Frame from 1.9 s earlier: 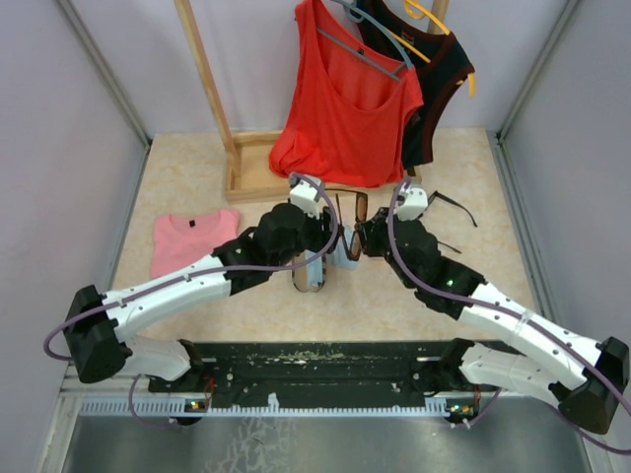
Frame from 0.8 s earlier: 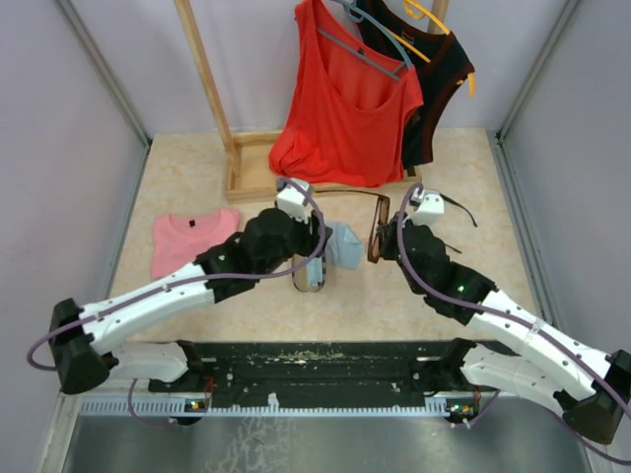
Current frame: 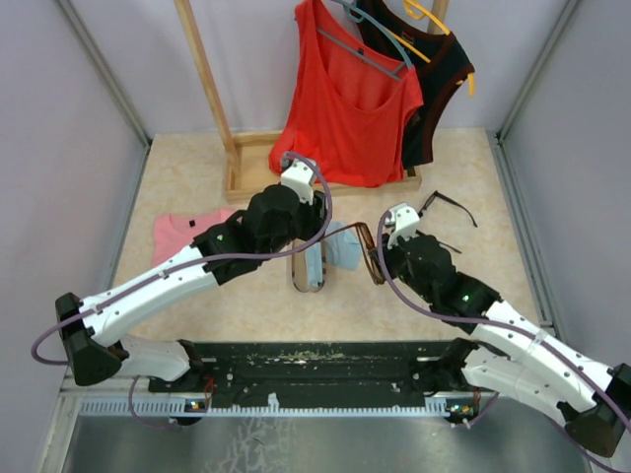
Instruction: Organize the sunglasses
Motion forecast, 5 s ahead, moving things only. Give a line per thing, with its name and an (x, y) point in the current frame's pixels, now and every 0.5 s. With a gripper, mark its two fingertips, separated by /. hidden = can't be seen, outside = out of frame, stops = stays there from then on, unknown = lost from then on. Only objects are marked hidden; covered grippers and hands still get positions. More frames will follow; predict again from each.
brown sunglasses: (367, 252) (364, 251) (362, 245) (359, 240) (364, 239) (357, 245) (345, 250) (333, 254) (341, 253) (345, 252) (336, 250)
brown plaid glasses case: (309, 263) (309, 263) (309, 263) (309, 263) (309, 263) (309, 263) (309, 263) (309, 263) (310, 263) (318, 262) (321, 262)
robot's left gripper: (313, 208)/(330, 214) (319, 218)/(336, 224) (326, 228)/(341, 234) (335, 238)/(349, 245) (332, 237)/(350, 245) (268, 237)/(290, 237) (273, 257)/(290, 252) (284, 264)/(298, 260) (292, 263)/(305, 260) (302, 259)/(313, 257) (306, 259)/(316, 257)
robot's right gripper: (371, 249)/(372, 248) (368, 248)/(370, 247) (364, 241)/(366, 241) (360, 237)/(361, 237) (362, 234)/(363, 234) (353, 252)/(354, 252) (342, 258)/(344, 258) (333, 252)/(335, 252) (344, 249)/(345, 249) (347, 248)/(348, 249) (337, 249)/(338, 249)

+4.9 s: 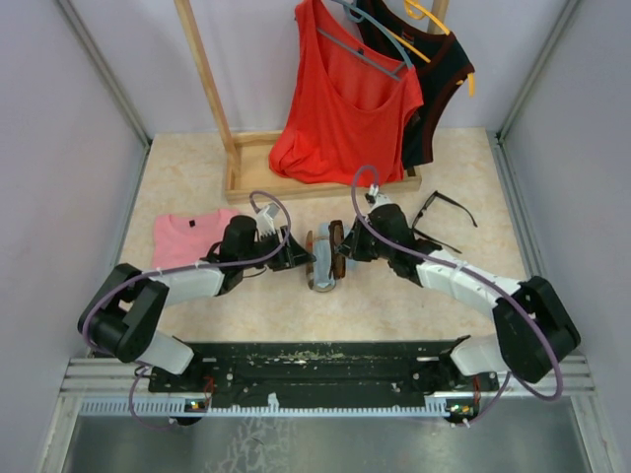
brown sunglasses: (337, 249) (329, 255) (325, 256) stops
robot's right gripper: (338, 248)/(339, 248) (329, 255)/(330, 255) (325, 254)/(326, 254) (324, 254)/(325, 254) (324, 258)/(325, 259) (322, 260)/(324, 260) (321, 258)/(325, 258) (325, 259)/(332, 259) (329, 251)/(335, 251) (331, 250)/(331, 250) (331, 259)/(331, 259)

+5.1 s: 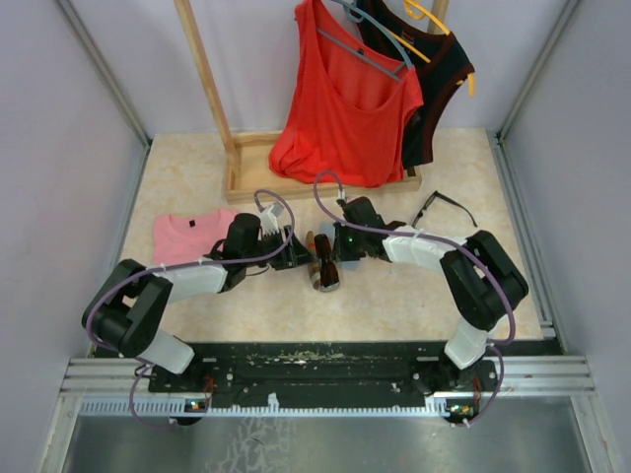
robot's left gripper: (308, 260)/(317, 259) (308, 261)/(318, 259) (308, 261)/(318, 260) (308, 261)/(318, 259) (310, 260)/(319, 259) (316, 261)/(321, 260) (318, 260)/(323, 259) (318, 263)/(324, 262) (299, 253)/(309, 252) (290, 265)/(304, 262) (291, 266)/(306, 264)
robot's right gripper: (331, 259)/(331, 258) (329, 261)/(329, 261) (329, 258)/(330, 258) (343, 251)/(343, 251) (340, 265)/(340, 265) (337, 265)/(337, 265) (337, 265)/(337, 265) (338, 259)/(338, 259) (345, 256)/(345, 256) (342, 266)/(348, 266) (333, 267)/(336, 267)

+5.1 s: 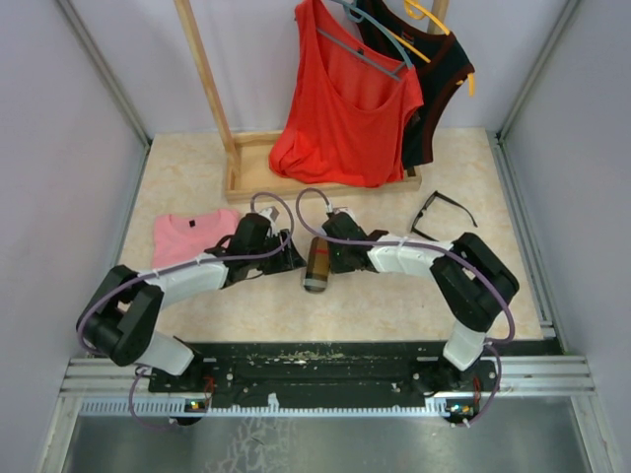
brown plaid glasses case: (317, 264) (293, 258) (265, 258) (253, 260) stops
pink glasses case: (399, 248) hidden hidden hidden (399, 248) (399, 248) (399, 248) (399, 257) (398, 272) (396, 292) (396, 295)
robot's left gripper: (290, 266)/(305, 263) (266, 256)/(284, 251) (242, 252)/(264, 246) (236, 253)/(259, 246) (235, 248)/(259, 243) (243, 251)/(266, 247) (243, 252)/(267, 248) (243, 254)/(266, 250) (246, 255)/(269, 253) stops
robot's right gripper: (331, 268)/(334, 268) (307, 259)/(310, 259) (276, 257)/(279, 256) (274, 262)/(280, 261) (334, 236)/(347, 234) (385, 229)/(398, 230) (386, 225)/(398, 227) (392, 240)/(404, 242) (399, 256)/(411, 258) (398, 276)/(409, 280) (378, 267)/(406, 268)

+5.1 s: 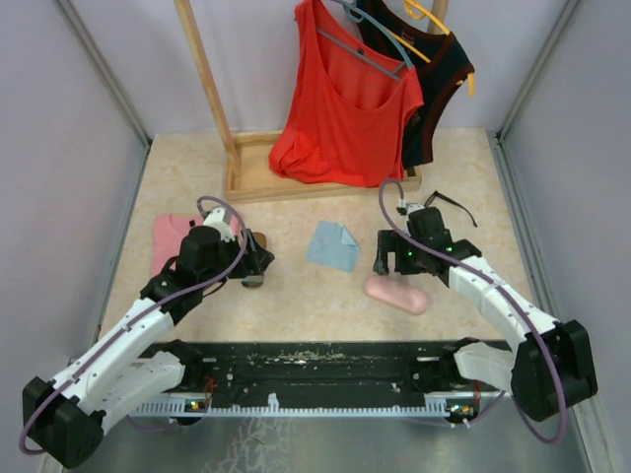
pink glasses case: (396, 295) (396, 295) (396, 296) (387, 293) (355, 280) (345, 279) (345, 279) (345, 279) (345, 279) (344, 277) (329, 262)
robot's right gripper: (374, 268)/(403, 266) (363, 294)/(384, 269) (370, 297)/(386, 273) (368, 294)/(381, 278) (324, 266)/(343, 258) (327, 272)/(352, 262) (348, 271)/(371, 267) (330, 276)/(354, 263) (333, 283)/(353, 269) (336, 283)/(353, 271) (329, 266)/(348, 256)

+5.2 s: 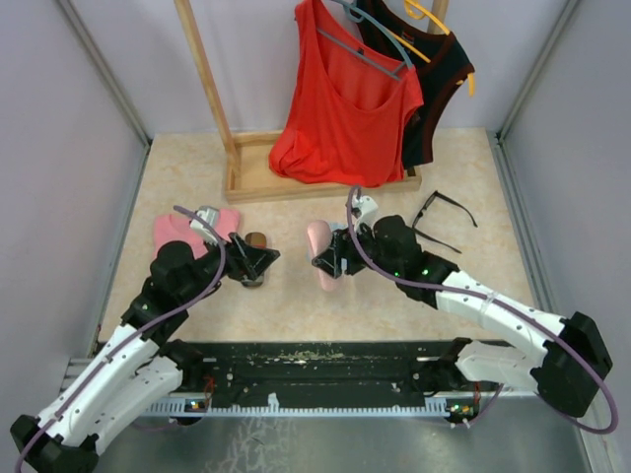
pink glasses case: (322, 255) (306, 249) (299, 253) (298, 254) (298, 254) (299, 253) (300, 252) (302, 248) (304, 244) (302, 245) (340, 275)
robot's left gripper: (260, 249)/(278, 252) (272, 245)/(286, 253) (275, 242)/(289, 252) (277, 241)/(290, 250) (275, 240)/(289, 250) (275, 239)/(288, 250) (275, 239)/(287, 250) (274, 241)/(286, 249) (272, 241)/(285, 257) (267, 223)/(274, 251) (241, 228)/(265, 231)
robot's right gripper: (314, 260)/(330, 251) (297, 252)/(308, 242) (294, 257)/(303, 248) (292, 258)/(301, 249) (293, 259)/(300, 250) (295, 258)/(302, 249) (298, 256)/(305, 247) (299, 252)/(304, 243) (304, 249)/(309, 238) (298, 242)/(301, 225) (326, 262)/(346, 254)

